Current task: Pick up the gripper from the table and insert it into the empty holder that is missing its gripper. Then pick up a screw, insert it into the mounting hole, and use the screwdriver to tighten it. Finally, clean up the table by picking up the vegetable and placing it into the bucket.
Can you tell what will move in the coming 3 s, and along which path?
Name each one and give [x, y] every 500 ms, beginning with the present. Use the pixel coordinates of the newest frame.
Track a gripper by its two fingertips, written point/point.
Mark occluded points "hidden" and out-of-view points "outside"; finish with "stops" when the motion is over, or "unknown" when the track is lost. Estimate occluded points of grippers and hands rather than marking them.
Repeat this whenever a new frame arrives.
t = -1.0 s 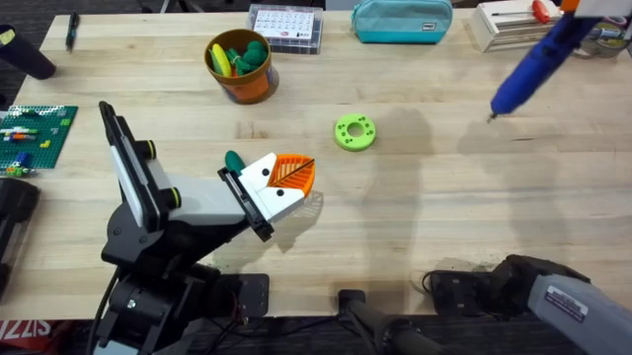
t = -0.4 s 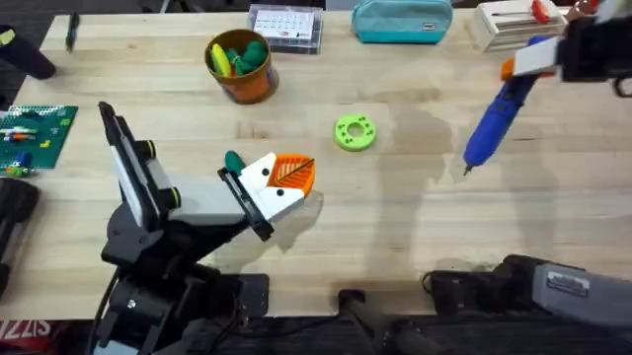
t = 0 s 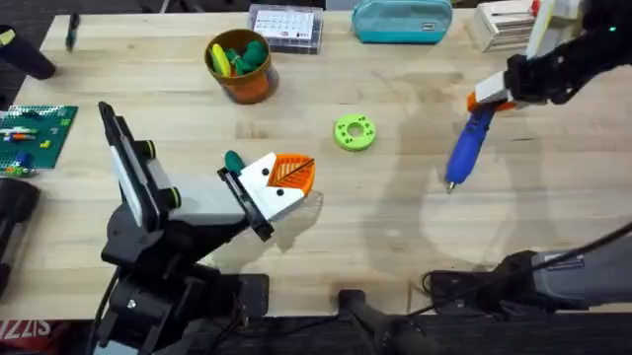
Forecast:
right gripper: [468, 106]/[493, 110] [459, 108]/[490, 117] [450, 113]/[487, 124] [441, 120]/[484, 130] [439, 125]/[482, 134] [448, 129]/[482, 133] [453, 131]/[482, 133]

